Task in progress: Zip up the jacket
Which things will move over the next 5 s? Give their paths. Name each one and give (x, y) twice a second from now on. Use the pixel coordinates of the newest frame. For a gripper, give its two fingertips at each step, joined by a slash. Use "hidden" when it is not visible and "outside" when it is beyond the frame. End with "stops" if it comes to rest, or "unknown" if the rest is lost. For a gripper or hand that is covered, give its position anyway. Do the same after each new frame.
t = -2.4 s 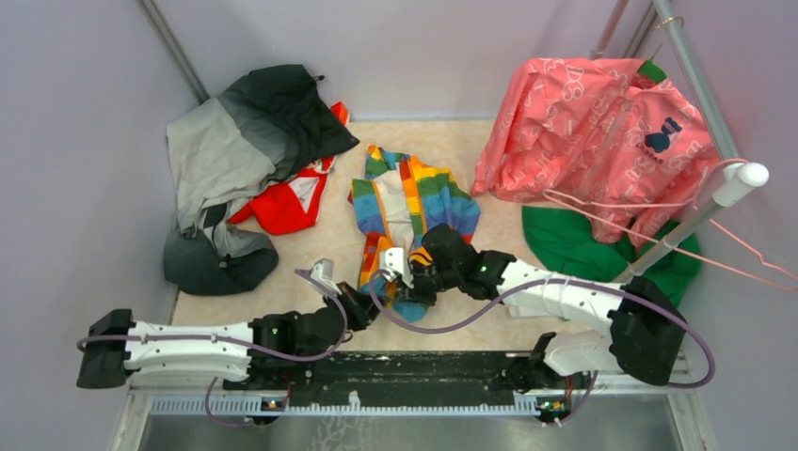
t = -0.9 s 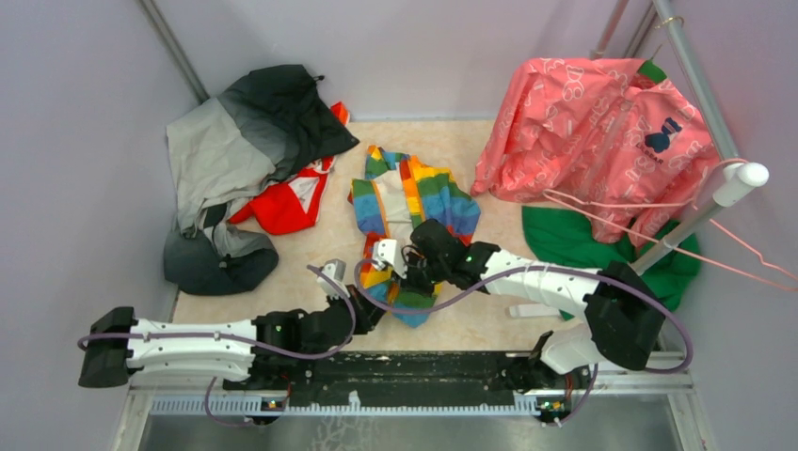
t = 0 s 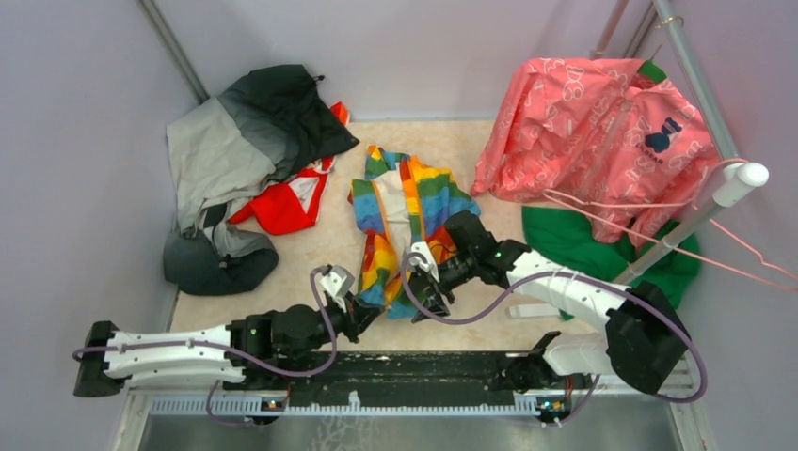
robot's right gripper: (410, 319)/(403, 299) (398, 319)/(393, 304) (394, 317)/(390, 307) (392, 310)/(391, 310) (391, 308)/(391, 307) (388, 305)/(388, 304) (388, 303)/(388, 302) (394, 307)/(394, 307) (397, 308)/(397, 308) (416, 307)/(412, 284) (407, 320)/(399, 296)

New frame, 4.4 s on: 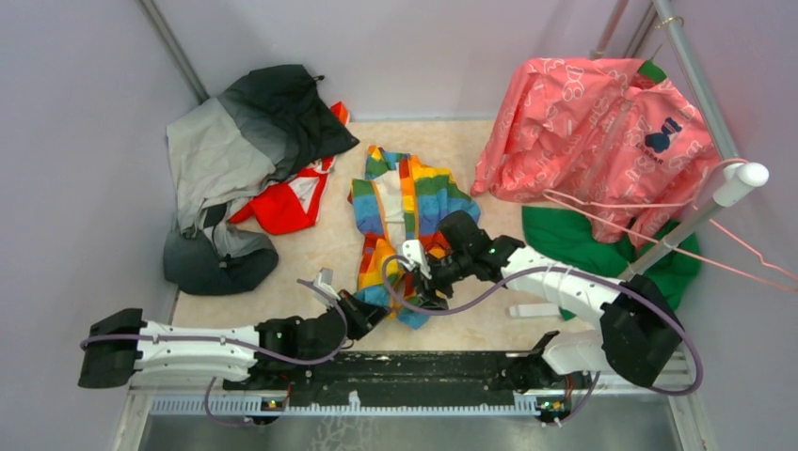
robot's right gripper: (414, 310)/(410, 287) (409, 319)/(402, 296) (406, 320)/(399, 305) (404, 309)/(403, 309) (405, 303)/(405, 303) (409, 291)/(409, 291) (408, 294)/(408, 294) stops

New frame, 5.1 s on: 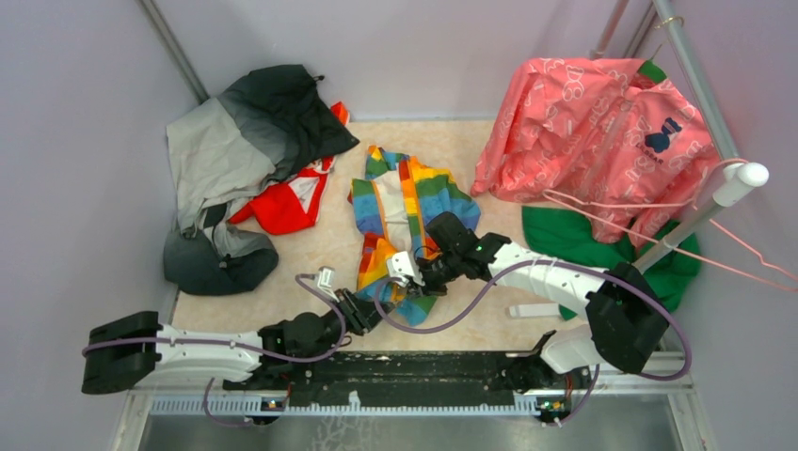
robot's right gripper: (407, 297)/(407, 297) (407, 297)/(407, 297) (406, 292)/(405, 292) (415, 300)/(410, 281) (413, 311)/(408, 297) (409, 308)/(408, 303) (410, 318)/(409, 310) (404, 316)/(403, 310) (405, 309)/(404, 309) (408, 298)/(408, 298) (410, 294)/(410, 294)

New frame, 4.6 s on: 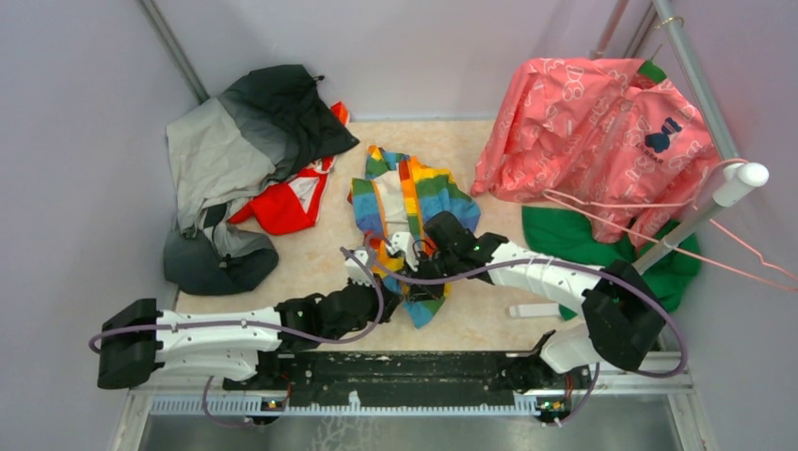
robot's left gripper: (402, 297)/(402, 297) (399, 297)/(399, 297) (399, 297)/(399, 297) (387, 308)/(392, 308) (387, 305)/(400, 306) (390, 298)/(398, 298) (396, 298)/(396, 298) (395, 300)/(395, 300) (399, 299)/(399, 299) (397, 300)/(397, 300) (385, 312)/(390, 310)

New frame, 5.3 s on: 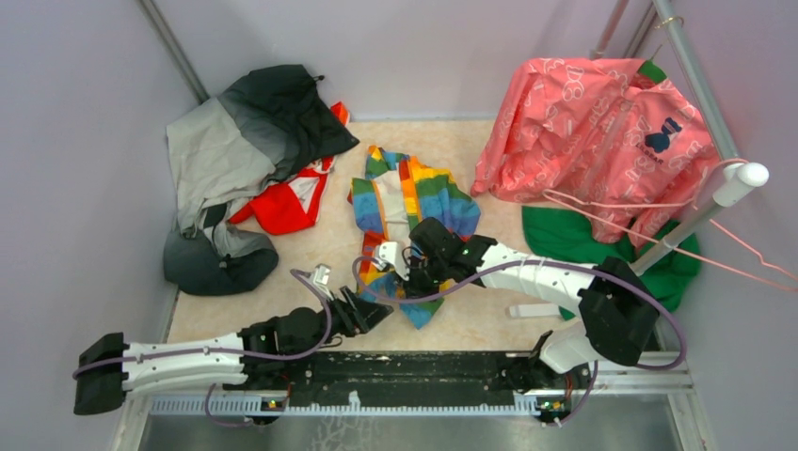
robot's left gripper: (377, 310)/(391, 307) (382, 298)/(394, 297) (391, 293)/(391, 293) (395, 301)/(395, 301) (391, 315)/(391, 315) (387, 325)/(387, 325) (392, 325)/(392, 325) (392, 327)/(392, 327) (380, 329)/(389, 327) (364, 300)/(390, 302) (375, 288)/(386, 289)
robot's right gripper: (407, 299)/(407, 299) (406, 302)/(406, 302) (407, 299)/(407, 299) (417, 277)/(417, 276) (414, 300)/(412, 284) (425, 328)/(416, 302) (415, 325)/(405, 300) (406, 312)/(405, 311) (430, 325)/(420, 311) (435, 288)/(435, 267) (432, 263)/(444, 258)

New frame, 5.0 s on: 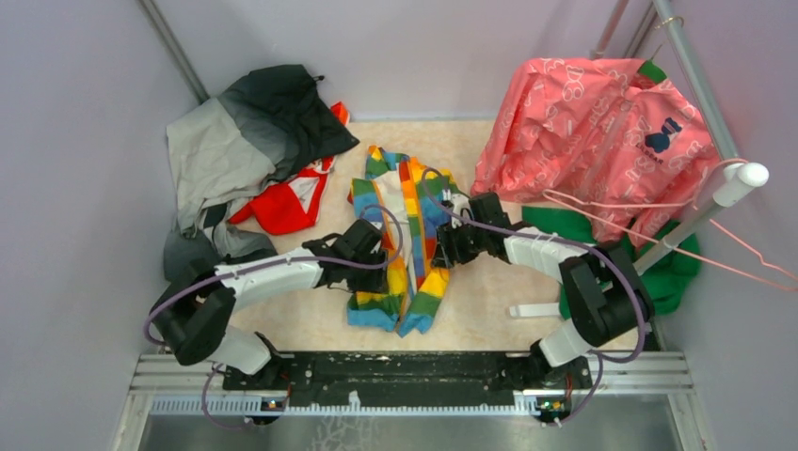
robot's left gripper: (374, 289)/(386, 290) (389, 258)/(389, 258) (368, 253)/(386, 258) (397, 301)/(407, 306) (410, 314)/(420, 316) (422, 327)/(431, 321) (419, 310)/(429, 303) (419, 300)/(426, 296) (422, 296)/(422, 296) (427, 304)/(427, 304) (430, 310)/(430, 310)
robot's right gripper: (431, 263)/(445, 257) (441, 202)/(443, 200) (447, 246)/(459, 221) (450, 289)/(460, 274) (444, 278)/(444, 278) (438, 279)/(438, 279) (441, 280)/(441, 279) (441, 280)/(441, 280) (441, 279)/(441, 279) (454, 280)/(455, 267) (444, 312)/(435, 293)

